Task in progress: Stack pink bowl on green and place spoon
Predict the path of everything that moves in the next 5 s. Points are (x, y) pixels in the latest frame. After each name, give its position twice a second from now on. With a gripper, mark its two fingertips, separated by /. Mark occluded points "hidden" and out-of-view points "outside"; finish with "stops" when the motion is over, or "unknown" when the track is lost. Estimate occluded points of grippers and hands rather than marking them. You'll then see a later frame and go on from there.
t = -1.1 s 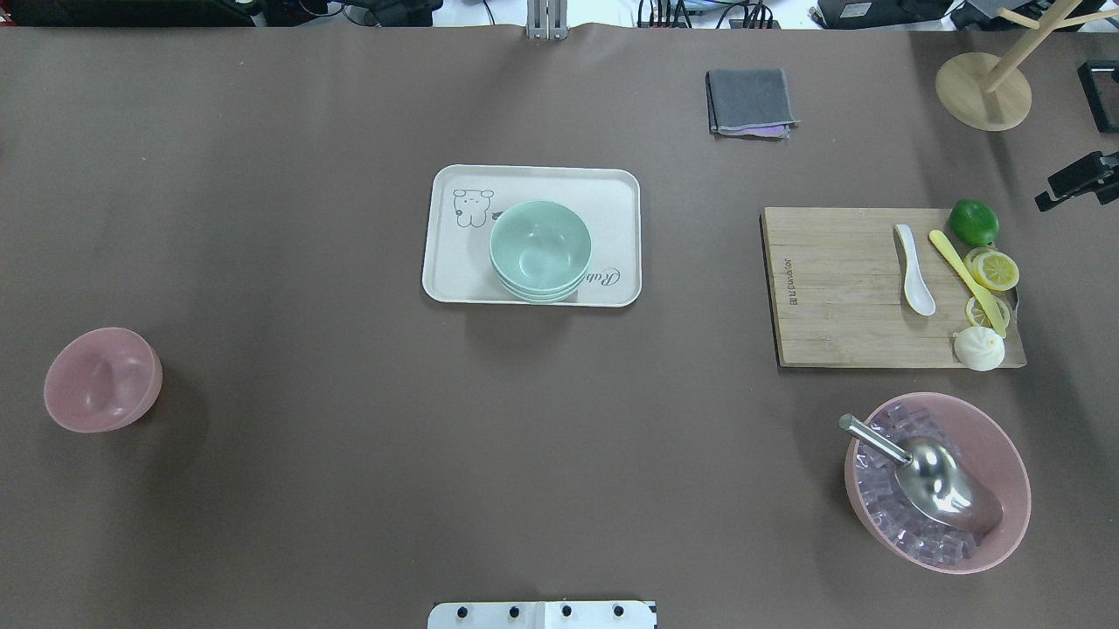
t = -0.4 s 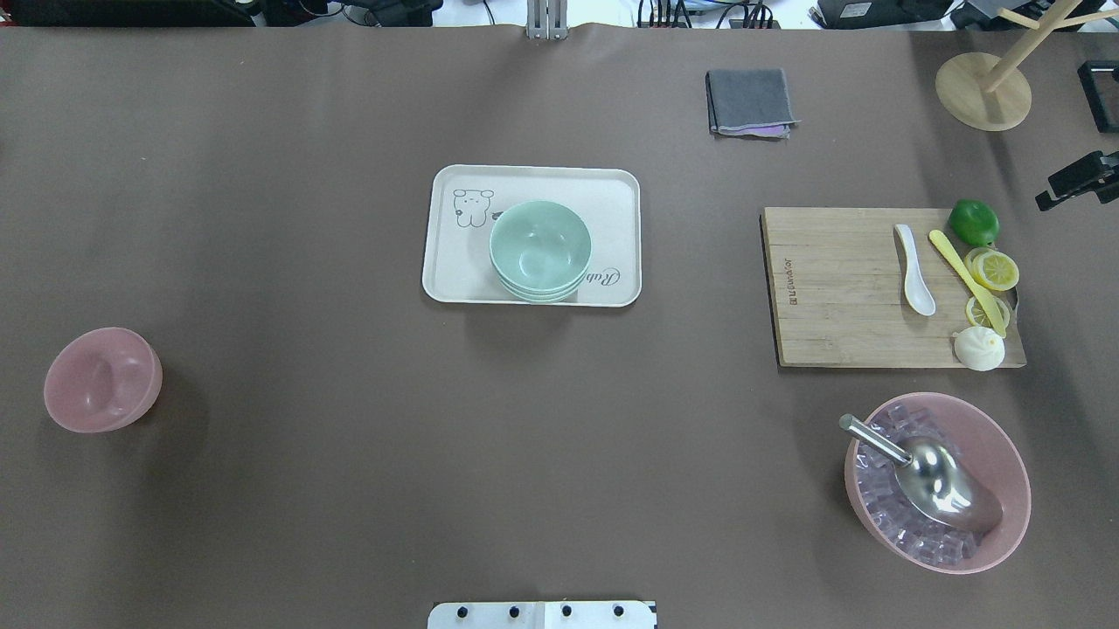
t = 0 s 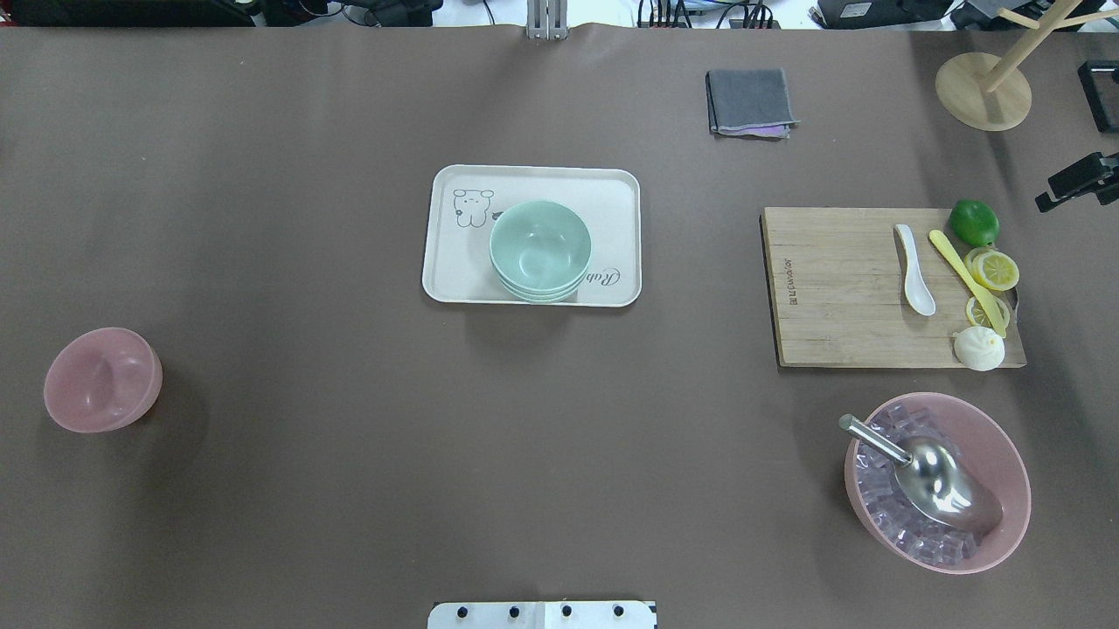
small pink bowl: (103, 379) (103, 379) (103, 379) (103, 379) (103, 379) (171, 339) (297, 270) (423, 208) (493, 211) (527, 224) (539, 239)
white soup spoon: (914, 274) (914, 274) (914, 274) (914, 274) (914, 274) (914, 274) (914, 274) (914, 275) (913, 278) (839, 257) (698, 229)
robot's left gripper: outside outside outside/(13, 317) (19, 358)/(74, 365) (52, 386)/(88, 392) (107, 366)/(110, 367) (285, 249)/(288, 248) (377, 224)/(380, 223) (442, 227)/(445, 226) (479, 239)/(484, 238) (437, 245)/(484, 236)
robot's right gripper: (1042, 206)/(1099, 199) (1034, 207)/(1091, 201) (998, 211)/(1055, 205) (982, 218)/(1038, 212) (973, 225)/(1029, 219) (946, 230)/(1002, 224) (890, 243)/(947, 243) (878, 260)/(930, 261) (896, 269)/(915, 270) (861, 243)/(864, 243) (701, 214)/(704, 215)

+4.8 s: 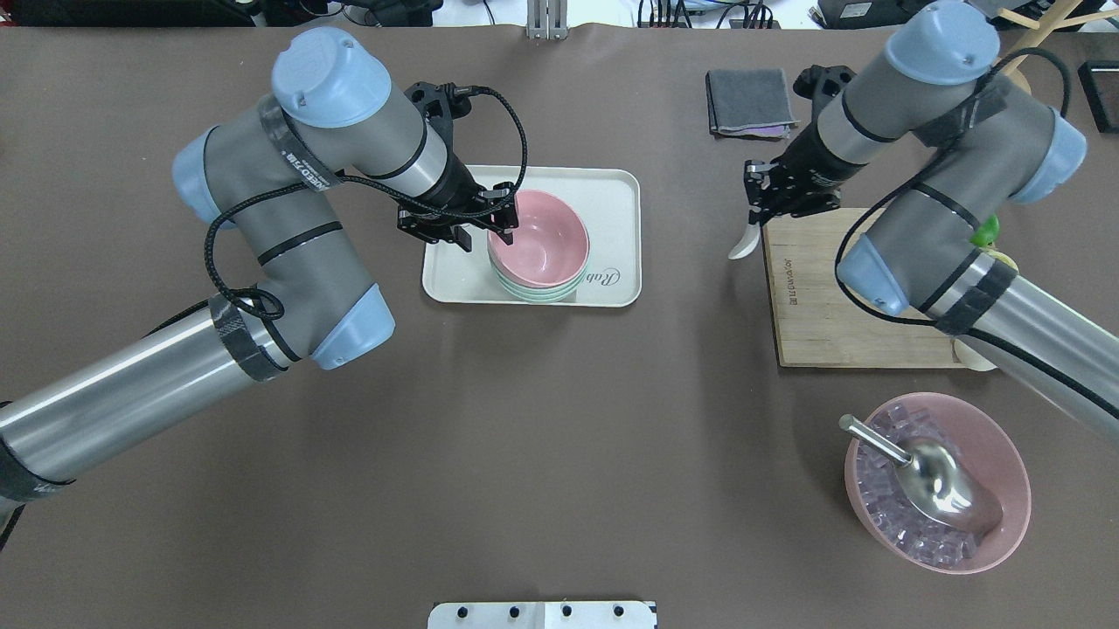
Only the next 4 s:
white soup spoon: (748, 231) (602, 228) (550, 235) (564, 241) stops
robot's left gripper: (470, 244)/(503, 238) (334, 237)/(395, 222) (285, 240)/(345, 225) (159, 258)/(218, 256) (24, 276)/(85, 289) outside/(8, 319) outside/(13, 311) outside/(17, 304) outside/(17, 302)
robot's right gripper: (751, 218)/(755, 219) (612, 210)/(616, 212) (561, 219)/(565, 221) (652, 191)/(698, 213) (862, 184)/(921, 199) (1018, 213)/(1078, 210) (1059, 227)/(1117, 224) stops

